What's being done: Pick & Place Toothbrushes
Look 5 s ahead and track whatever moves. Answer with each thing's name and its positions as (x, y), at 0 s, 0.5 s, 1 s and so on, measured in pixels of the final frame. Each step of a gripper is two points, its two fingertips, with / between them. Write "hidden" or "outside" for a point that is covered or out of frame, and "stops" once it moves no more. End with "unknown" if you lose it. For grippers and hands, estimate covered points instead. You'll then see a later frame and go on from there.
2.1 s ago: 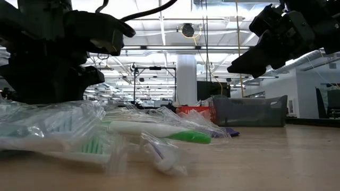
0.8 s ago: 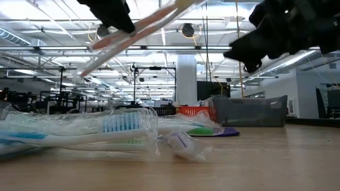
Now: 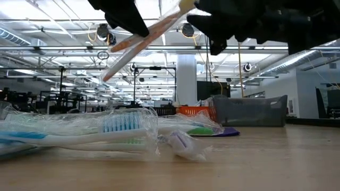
wrapped orange toothbrush: (149, 40) (157, 38) (165, 36) (176, 43) (186, 60) (191, 70) (194, 78) (193, 84) (193, 88) (193, 93) hidden
wrapped orange toothbrush: (154, 28) (194, 68) (234, 108) (258, 132) stops
robot's left gripper: (148, 36)/(148, 35) (148, 35)/(148, 35) (148, 37)/(148, 34) (144, 41)/(144, 38) (150, 41)/(150, 39) (159, 43)/(160, 41) (164, 41)/(165, 39) (166, 39)/(167, 37) stops
robot's right gripper: (193, 6)/(186, 18) outside/(185, 1) (185, 4)/(185, 4) (186, 25)/(186, 25) (196, 52)/(196, 52) (199, 55)/(199, 55) (193, 65)/(193, 65) (191, 75)/(192, 75) (192, 78)/(192, 78) (190, 79)/(191, 81) (192, 80)/(196, 85)

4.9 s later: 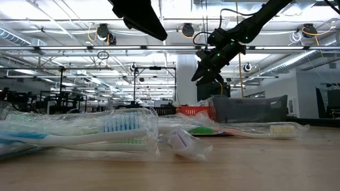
wrapped orange toothbrush: (258, 132) (258, 132) (258, 132) (258, 132) (258, 132) (258, 132) (257, 129) (242, 98) (227, 67) (224, 26) (226, 6)
robot's left gripper: (166, 39)/(166, 37) (166, 39)/(166, 37) (166, 39)/(166, 38) (164, 40)/(165, 39) (165, 40)/(166, 38) (170, 34)/(171, 32) (172, 37)/(173, 35) (172, 37)/(174, 35) (184, 23)/(185, 20) (195, 4)/(198, 0) outside
robot's right gripper: (192, 80)/(196, 85) (189, 78)/(192, 83) (194, 76)/(194, 85) (235, 91)/(227, 103) (261, 114)/(247, 116) (285, 126)/(269, 128) (278, 147)/(267, 145) (276, 144)/(275, 144) (253, 74)/(253, 74) (244, 33)/(244, 33) (240, 13)/(240, 13)

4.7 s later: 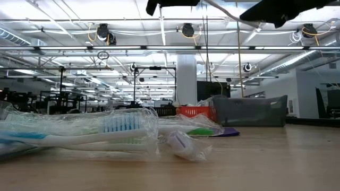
wrapped orange toothbrush: (226, 11) (226, 4) (229, 1) (226, 1) (223, 2) (217, 7) (208, 27) (192, 50) (181, 66) (183, 82) (184, 91)
robot's left gripper: (197, 2)/outside outside outside outside outside outside (201, 9)/(201, 8) (187, 36)/(187, 36) (174, 51)/(175, 51) (186, 67)/(186, 67) (187, 82)/(188, 81)
robot's right gripper: (241, 18)/(241, 18) (239, 10)/(239, 10) (238, 1)/(238, 1) (233, 3)/(233, 3) (228, 5)/(228, 5) (229, 10)/(229, 11) (232, 27)/(234, 28) (234, 34)/(236, 36) stops

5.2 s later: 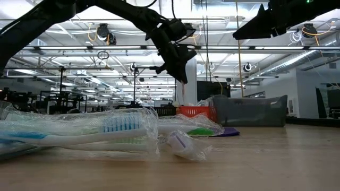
robot's left gripper: (186, 83)/(186, 83) (184, 85)/(185, 85) (185, 85)/(187, 84) (188, 81)/(195, 78) (189, 77)/(197, 75) (191, 72)/(199, 70) (186, 80)/(194, 78) (173, 87)/(177, 85) (148, 86)/(150, 87) (118, 99)/(113, 100) (121, 104)/(115, 106)
robot's right gripper: (234, 37)/(236, 38) (233, 38)/(235, 39) (231, 40)/(232, 42) (231, 42)/(233, 44) (234, 50)/(235, 51) (231, 44)/(233, 46) stops

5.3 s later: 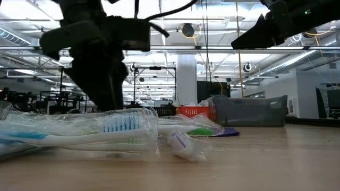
wrapped pale blue toothbrush: hidden hidden hidden hidden (178, 19) (186, 17) (192, 17) (193, 23) (186, 41) (171, 63) (165, 76)
robot's left gripper: (118, 117)/(111, 119) (114, 130)/(106, 134) (108, 135)/(103, 137) (104, 116)/(103, 116) (172, 27)/(172, 27) (186, 21)/(186, 21) (190, 26)/(190, 26) (190, 28)/(191, 27) (163, 21)/(167, 18) (157, 21)/(160, 18) (156, 24)/(158, 21)
robot's right gripper: (232, 45)/(233, 47) (232, 45)/(233, 47) (232, 45)/(233, 47) (232, 44)/(232, 47) (223, 22)/(222, 29) (206, 1)/(205, 11) outside/(197, 8) (196, 7)/(196, 9) (186, 30)/(187, 30) (169, 61)/(169, 62) (159, 81)/(160, 82)

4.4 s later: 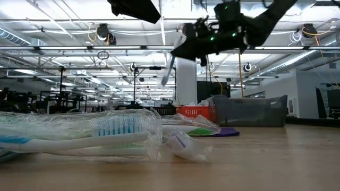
wrapped pale blue toothbrush: (172, 60) (166, 74) (161, 87) (164, 91) (166, 94) (168, 100) hidden hidden hidden hidden hidden
robot's left gripper: (158, 21)/(160, 18) (156, 23)/(159, 20) (156, 25)/(158, 23) (156, 26)/(159, 23) (156, 26)/(159, 23) (156, 29)/(159, 27) (155, 30)/(158, 28) (138, 47)/(141, 46) (117, 51)/(119, 50) (99, 66)/(100, 65) (109, 65)/(110, 63)
robot's right gripper: (172, 54)/(172, 54) (161, 76)/(162, 76) (159, 84)/(160, 85) (159, 86)/(162, 88) (163, 88)/(169, 91) (165, 95)/(170, 98) (162, 101)/(168, 103) (151, 85)/(155, 90) (151, 76)/(153, 83) (173, 88)/(173, 96) (187, 108)/(190, 121)

